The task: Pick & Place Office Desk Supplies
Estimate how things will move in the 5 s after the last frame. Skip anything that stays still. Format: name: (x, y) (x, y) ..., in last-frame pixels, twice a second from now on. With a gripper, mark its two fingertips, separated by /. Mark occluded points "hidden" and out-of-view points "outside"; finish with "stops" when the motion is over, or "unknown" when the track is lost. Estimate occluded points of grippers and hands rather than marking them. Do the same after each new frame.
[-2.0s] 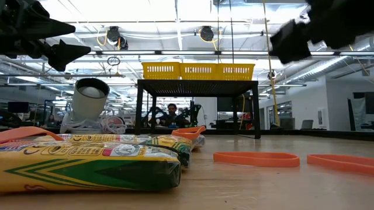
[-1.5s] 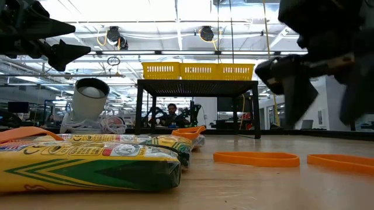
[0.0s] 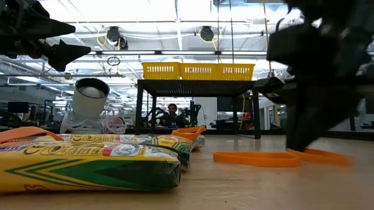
orange rubber wristband: (320, 156) (277, 118) (258, 94) (248, 82) (241, 55) (234, 30) (232, 36) (232, 40) (235, 43) (239, 49) (239, 56)
robot's right gripper: (290, 134)/(290, 134) (261, 90)/(261, 90) (252, 75)/(252, 75) (246, 68)/(246, 68) (237, 40)/(237, 40) (235, 22)/(235, 22) (236, 28)/(236, 28) (236, 35)/(236, 35) (238, 36)/(238, 36) (244, 44)/(244, 44) (240, 48)/(240, 48)

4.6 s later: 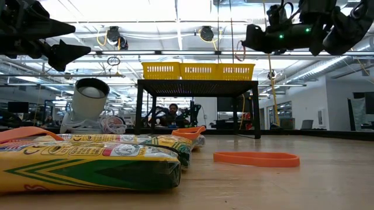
orange rubber wristband: (240, 51) (238, 58) (235, 66) (234, 65) hidden hidden hidden hidden hidden hidden hidden
robot's right gripper: (245, 45)/(245, 45) (239, 50)/(239, 50) (236, 58)/(236, 58) (236, 57)/(236, 57) (234, 57)/(238, 57) (234, 55)/(239, 56) (231, 61)/(236, 62) (233, 58)/(238, 59) (235, 58)/(240, 59) (234, 57)/(238, 58) (225, 22)/(224, 25)

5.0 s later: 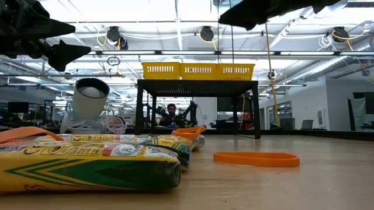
orange rubber wristband: (257, 159) (257, 159) (257, 159) (257, 159) (277, 145) (301, 128) (282, 112) (250, 81) (218, 51) (206, 25) (199, 3)
robot's right gripper: (225, 19)/(224, 23) (242, 4)/(235, 14) (252, 45)/(243, 53) (269, 91)/(255, 95) (286, 139)/(273, 136) (276, 136)/(276, 135) (249, 106)/(249, 106) (220, 88)/(220, 88) (200, 56)/(200, 56) (196, 9)/(196, 9) (199, 2)/(199, 2)

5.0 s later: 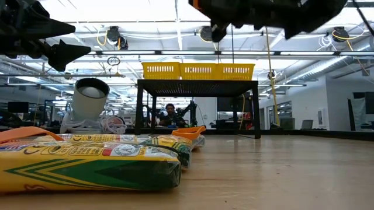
orange rubber wristband: (198, 1) (225, 28) (232, 47) (231, 59) (230, 64) hidden hidden hidden hidden hidden hidden
robot's right gripper: (197, 2)/(197, 2) (232, 35)/(232, 35) (230, 53)/(230, 53) (231, 63)/(232, 64) (230, 63)/(235, 66) (237, 61)/(243, 63) (241, 63)/(247, 63) (223, 44)/(226, 48) (218, 34)/(215, 40) (221, 77)/(214, 78) (240, 55)/(234, 59)

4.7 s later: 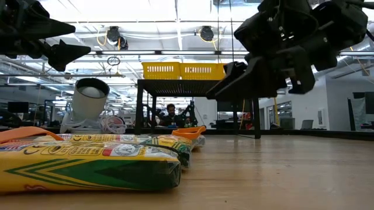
orange rubber wristband: (189, 132) (189, 132) (189, 132) (189, 132) (189, 132) (189, 132) (189, 132) (192, 133) (197, 133) stops
plastic-wrapped yellow crayon pack: (168, 141) (168, 141) (168, 141) (168, 141) (168, 141) (168, 141) (168, 141) (175, 141) (184, 141) stops
robot's left gripper: (91, 49)/(76, 30) (91, 49)/(76, 30) (91, 33)/(74, 7) (96, 37)/(84, 9) (125, 48)/(118, 27) (169, 76)/(173, 52) (165, 140)/(182, 113) (175, 145)/(192, 118) (175, 144)/(183, 134) (174, 144)/(184, 130) (171, 146)/(187, 123)
robot's right gripper: (221, 87)/(214, 87) (256, 28)/(250, 35) (280, 2)/(274, 9) (278, 6)/(274, 12) (274, 12)/(271, 17) stops

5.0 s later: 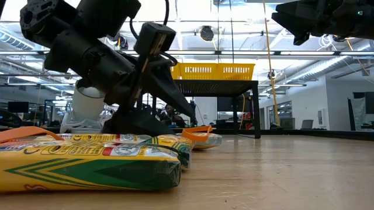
orange rubber wristband: (197, 133) (197, 133) (197, 133) (209, 137) (221, 141) (224, 142) (224, 142) (224, 142) (223, 140) (223, 138) (223, 98)
plastic-wrapped yellow crayon pack: (184, 141) (184, 141) (184, 141) (190, 141) (196, 141) (198, 141) (198, 141) (198, 141) (197, 140) (195, 140) (186, 140)
robot's left gripper: (171, 146)/(187, 123) (175, 145)/(189, 127) (172, 147)/(186, 131) (186, 131)/(193, 121) (196, 148)/(203, 139) (203, 139)/(208, 131) (211, 46)/(212, 33) outside stops
robot's right gripper: (275, 9)/(272, 16) (275, 9)/(272, 15) (275, 9)/(272, 16) (275, 9)/(272, 16) (275, 9)/(271, 16) (275, 10)/(271, 16) (265, 16)/(259, 22) (232, 78)/(223, 75) (233, 120)/(221, 111) (222, 122)/(213, 114) (212, 97)/(212, 97)

